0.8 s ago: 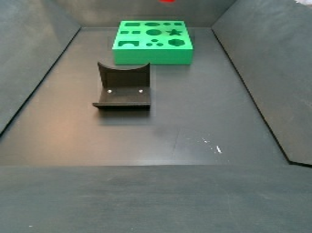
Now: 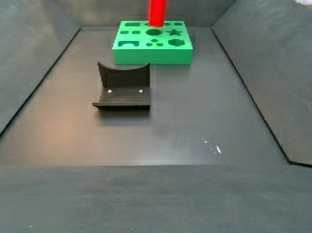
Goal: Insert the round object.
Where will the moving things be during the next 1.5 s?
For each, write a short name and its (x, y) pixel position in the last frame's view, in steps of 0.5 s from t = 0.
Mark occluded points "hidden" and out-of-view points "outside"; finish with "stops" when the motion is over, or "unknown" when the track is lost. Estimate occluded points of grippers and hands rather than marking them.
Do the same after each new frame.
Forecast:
red cylindrical peg: (157, 11) (157, 15) (155, 17) (154, 18)

